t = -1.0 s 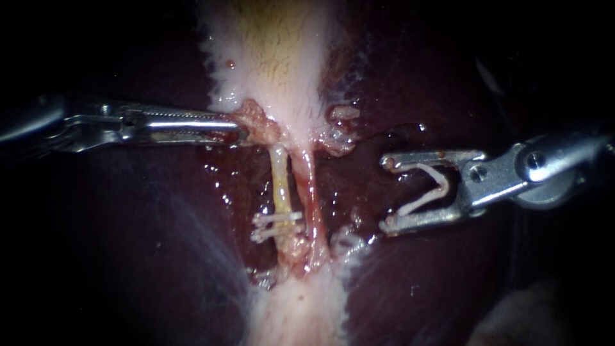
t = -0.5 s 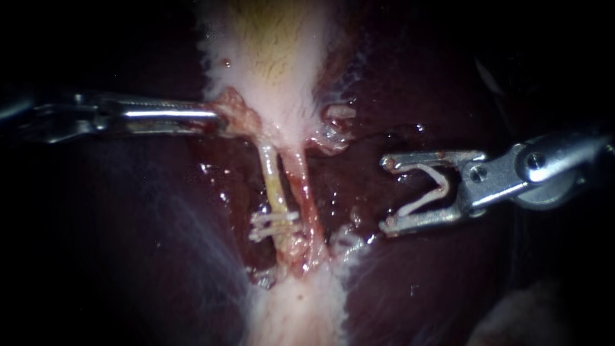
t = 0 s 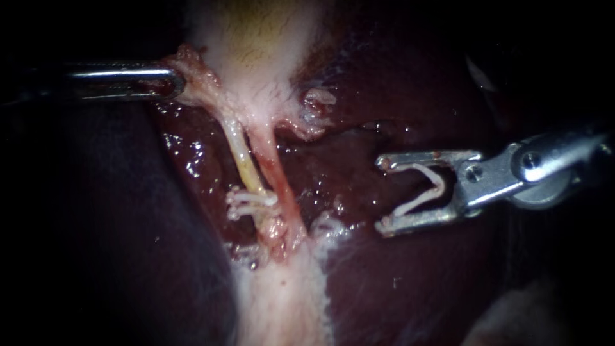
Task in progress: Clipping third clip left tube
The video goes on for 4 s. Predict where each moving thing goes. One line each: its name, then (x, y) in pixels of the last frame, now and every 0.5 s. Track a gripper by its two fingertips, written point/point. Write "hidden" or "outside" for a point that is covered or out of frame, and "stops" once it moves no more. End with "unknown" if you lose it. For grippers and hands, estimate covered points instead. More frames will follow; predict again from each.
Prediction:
white surgical clip: (415, 192) (337, 203) (310, 191) (282, 178) (264, 174) (248, 172) (247, 163) (249, 153) (252, 142)
yellowish duct: (249, 172) (258, 183) (257, 183) (256, 184) (256, 182) (256, 181) (259, 179) (262, 177) (264, 175)
left gripper: (184, 76)/(183, 92) (199, 99)/(196, 114) (201, 103)/(198, 118) stops
right gripper: (379, 162)/(377, 228) (303, 179)/(299, 238) (279, 168)/(273, 223) (256, 158)/(246, 208) (237, 153)/(227, 202) (221, 149)/(209, 198) (217, 146)/(208, 184) (216, 143)/(210, 169) (215, 140)/(212, 153)

